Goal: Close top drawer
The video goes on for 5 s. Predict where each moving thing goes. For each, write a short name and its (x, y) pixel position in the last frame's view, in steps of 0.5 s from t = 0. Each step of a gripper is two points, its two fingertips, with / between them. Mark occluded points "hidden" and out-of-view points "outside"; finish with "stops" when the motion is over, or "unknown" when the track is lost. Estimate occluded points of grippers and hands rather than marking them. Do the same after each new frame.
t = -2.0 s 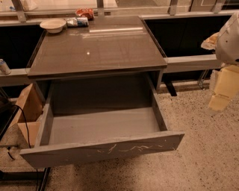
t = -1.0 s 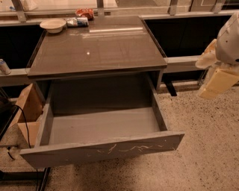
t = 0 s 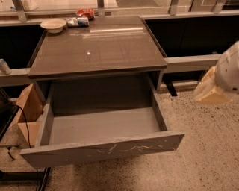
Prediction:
robot gripper with yellow fingers: (194, 94)/(195, 100) (191, 106)/(192, 112) (188, 116)/(189, 122) (184, 125)/(185, 131) (177, 138)/(177, 144) (172, 143)/(172, 149) (171, 143)/(172, 148) (165, 146)/(166, 150) (159, 146)/(160, 150) (154, 145)/(155, 149) (150, 145)/(151, 149)

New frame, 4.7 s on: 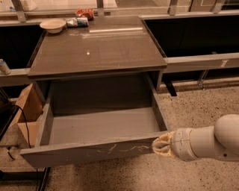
gray scratched drawer: (102, 119) (102, 119) (102, 119) (102, 119) (102, 119) (101, 107) stops
robot gripper with yellow fingers: (152, 144)/(153, 149) (150, 145)/(150, 149) (148, 145)/(149, 152) (147, 145)/(149, 156) (146, 144)/(148, 159) (151, 124)/(156, 178) (149, 130)/(152, 169) (145, 139)/(146, 154) (142, 140)/(142, 145) (139, 136)/(140, 140) (136, 132)/(136, 135)

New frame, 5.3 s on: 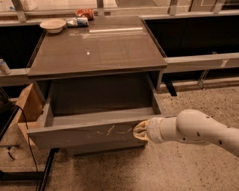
gray scratched drawer: (101, 107) (101, 106) (101, 104) (101, 100) (100, 97) stops
robot gripper with yellow fingers: (133, 130)/(133, 134) (132, 130)/(133, 133) (133, 125)/(133, 138) (134, 119)/(134, 145) (134, 112)/(135, 152) (132, 123)/(132, 139) (131, 127)/(131, 131) (128, 125)/(128, 128) (125, 121)/(125, 125) (121, 117)/(122, 121) (120, 116)/(121, 120)

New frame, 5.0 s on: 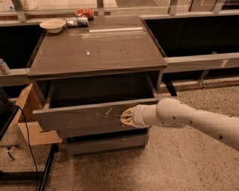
gray scratched drawer: (100, 95) (100, 95) (99, 87) stops
robot gripper with yellow fingers: (120, 116)/(121, 120) (120, 116)/(121, 122) (124, 98)/(125, 140) (123, 99)/(124, 138) (120, 107)/(121, 127) (118, 112)/(119, 116) (117, 110)/(117, 113) (115, 107)/(115, 111) (112, 105)/(112, 108) (109, 103)/(109, 107) (108, 103)/(108, 106)

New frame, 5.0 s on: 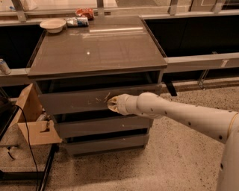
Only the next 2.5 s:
robot gripper with yellow fingers: (108, 103)/(108, 106) (109, 106)/(110, 109) (112, 112)/(112, 115) (114, 116)/(115, 119) (115, 118)/(115, 121) (116, 103)/(120, 135)

